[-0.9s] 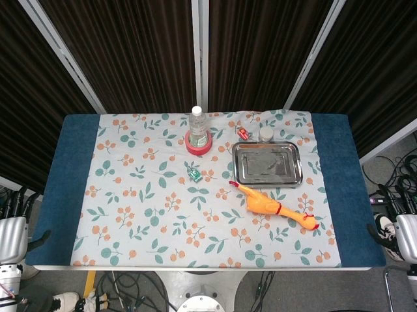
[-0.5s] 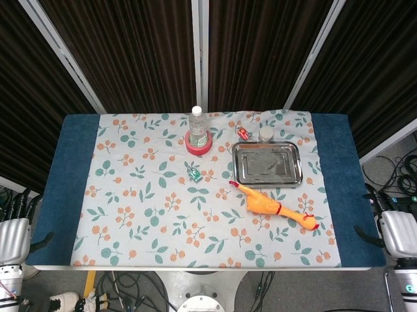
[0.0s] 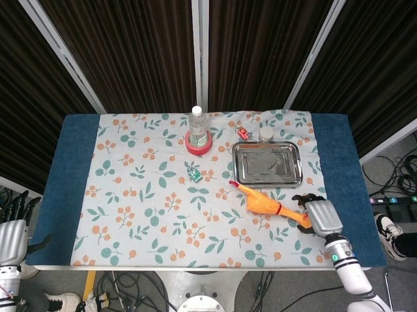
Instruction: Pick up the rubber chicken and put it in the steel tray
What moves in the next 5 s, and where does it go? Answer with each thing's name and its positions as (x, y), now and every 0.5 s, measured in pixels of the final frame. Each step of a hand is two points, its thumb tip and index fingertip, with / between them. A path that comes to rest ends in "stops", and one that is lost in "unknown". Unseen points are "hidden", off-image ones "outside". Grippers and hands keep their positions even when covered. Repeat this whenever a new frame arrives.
yellow rubber chicken: (273, 207) (273, 207) (266, 202) (242, 192) (198, 178) (173, 164) (161, 165) (159, 163) (163, 160) stops
left robot hand: (51, 235)/(40, 198) (51, 239)/(41, 199) (61, 229)/(54, 189) (94, 206)/(91, 164) (132, 189)/(132, 143) (146, 186)/(147, 142) (148, 181)/(147, 138) (149, 175)/(147, 150) (152, 168)/(146, 142) (151, 170)/(145, 136) (149, 180)/(145, 137)
right robot hand: (298, 226)/(292, 198) (284, 219)/(279, 198) (279, 212)/(272, 195) (260, 197)/(249, 183) (218, 180)/(206, 167) (192, 169)/(181, 155) (177, 170)/(168, 156) (175, 172)/(167, 156) (178, 168)/(171, 153) (181, 166)/(173, 151) (181, 167)/(173, 153)

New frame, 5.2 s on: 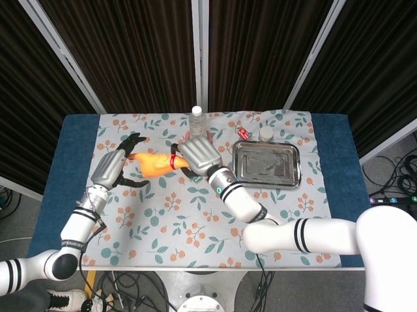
yellow rubber chicken: (165, 163) (166, 162) (167, 163) (168, 162) (168, 164) (168, 165) (167, 165) (167, 167) (175, 165) (211, 161) (270, 161)
left robot hand: (149, 182)/(146, 138) (154, 175)/(148, 149) (153, 173)/(146, 144) (156, 174)/(146, 136) (156, 178)/(148, 139) (154, 181)/(151, 143) (154, 179)/(152, 151) (153, 178)/(152, 154) (148, 178)/(143, 148) (131, 180)/(119, 141) (107, 190)/(93, 150)
right robot hand: (181, 168)/(173, 154) (180, 169)/(173, 154) (182, 171)/(173, 156) (185, 168)/(176, 154) (186, 169)/(177, 156) (186, 170)/(177, 156) (186, 172)/(176, 158) (188, 175)/(179, 161) (198, 172)/(191, 161) (232, 170)/(226, 158) (289, 172)/(284, 160)

